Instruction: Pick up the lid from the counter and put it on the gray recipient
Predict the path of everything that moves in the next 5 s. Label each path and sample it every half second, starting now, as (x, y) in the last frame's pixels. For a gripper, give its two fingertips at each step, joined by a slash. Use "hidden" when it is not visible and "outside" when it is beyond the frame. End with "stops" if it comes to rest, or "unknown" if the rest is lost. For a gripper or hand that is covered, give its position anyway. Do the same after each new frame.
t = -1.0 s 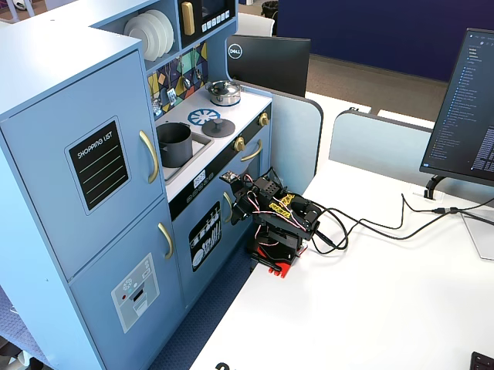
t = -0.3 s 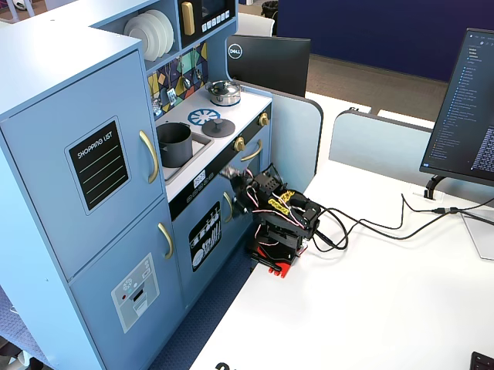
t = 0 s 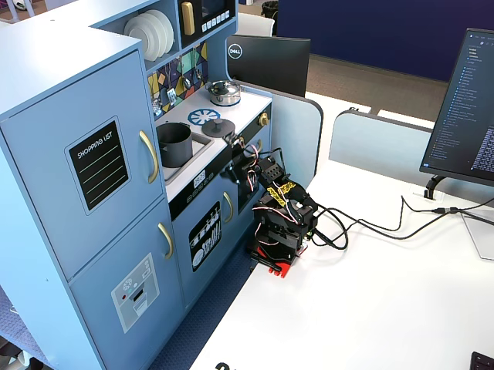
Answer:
gray pot lid: (218, 127) (218, 127) (218, 127) (218, 127) (218, 127) (217, 126) (216, 121) (207, 112) (188, 115) (173, 125) (172, 128)
black robot gripper: (220, 176)/(222, 173) (220, 143)/(227, 141) (217, 129)/(226, 127) (212, 128)/(223, 123) (207, 127)/(219, 119) (210, 124)/(216, 119) (210, 118)/(215, 114) (201, 109)/(206, 105) (183, 111)/(187, 107) (168, 123)/(171, 118) (165, 126)/(169, 121)

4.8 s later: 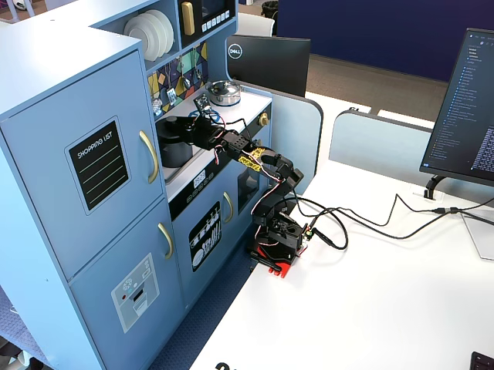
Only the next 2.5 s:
black robot gripper: (166, 125)/(169, 120) (164, 129)/(168, 121) (163, 133)/(167, 122) (163, 135)/(167, 123) (189, 158)/(189, 146) (218, 202)/(214, 191)

